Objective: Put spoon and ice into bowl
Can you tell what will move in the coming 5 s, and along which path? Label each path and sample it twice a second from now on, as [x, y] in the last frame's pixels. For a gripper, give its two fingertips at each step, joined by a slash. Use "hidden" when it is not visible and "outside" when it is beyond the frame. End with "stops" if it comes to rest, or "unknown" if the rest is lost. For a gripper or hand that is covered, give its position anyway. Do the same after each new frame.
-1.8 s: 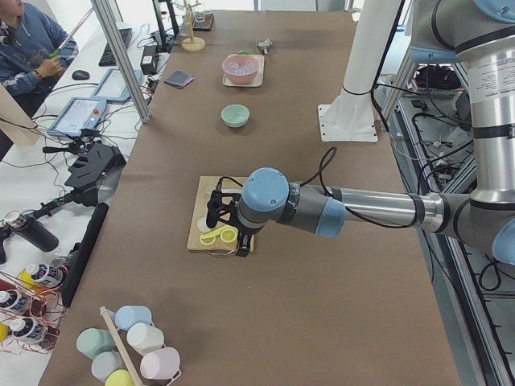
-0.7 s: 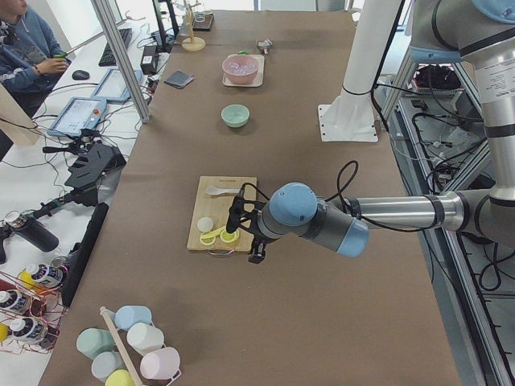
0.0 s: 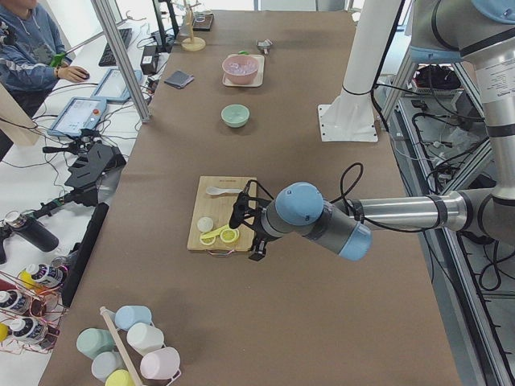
robot's left gripper: [251, 250]/[260, 221] [243, 240]/[253, 213] [238, 229]/[249, 203] [222, 200]/[232, 177] [217, 189]/[227, 169] [215, 188]/[225, 169] [221, 191]/[230, 173] [225, 194]/[232, 179] [227, 195]/[232, 185] [228, 197]/[232, 188] [229, 192]/[230, 189]
robot's right gripper: [262, 0]/outside [260, 1]/outside [259, 6]/[253, 1] [250, 16]/[243, 12] [246, 35]/[239, 31] [248, 53]/[241, 48] [250, 58]/[242, 53] stops

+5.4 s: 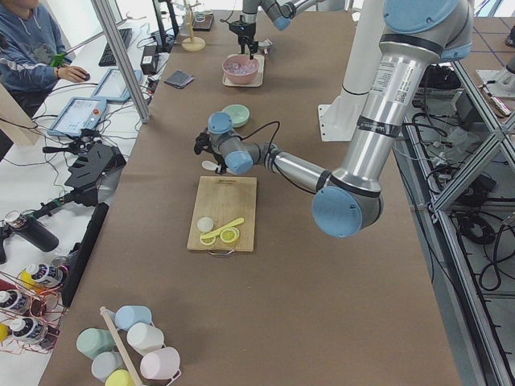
white spoon: [218, 167] [228, 117] [232, 104] [234, 108] [235, 114] [237, 119] [239, 118] stops
robot's left gripper: [225, 171]/[226, 168] [235, 121]/[236, 118] [238, 108]/[239, 105] [236, 112]/[239, 101] [235, 117]/[239, 102] [234, 119]/[239, 104] [233, 122]/[238, 106] stops

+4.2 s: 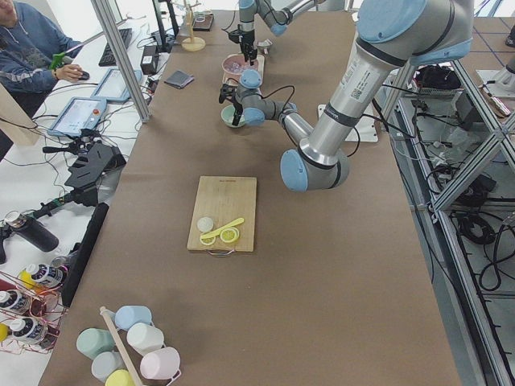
clear ice cube: [251, 65] [250, 64] [248, 62] [243, 70] [236, 83] [236, 101] hidden hidden hidden hidden hidden
robot's left gripper: [234, 124]/[239, 108] [235, 124]/[240, 109] [235, 124]/[240, 109] [233, 133]/[240, 118] [225, 159]/[235, 143] [216, 182]/[229, 164] [216, 191]/[229, 173] [216, 209]/[231, 189] [225, 232]/[239, 210] [238, 250]/[250, 227] [239, 260]/[249, 236]
robot's right gripper: [252, 67]/[247, 63] [252, 67]/[248, 64] [251, 64]/[247, 62] [240, 67]/[237, 64] [236, 86]/[234, 83] [234, 103]/[233, 100] [235, 105]/[232, 99] [236, 78]/[233, 72] [243, 43]/[237, 38] [253, 26]/[246, 21] [253, 20]/[247, 14]

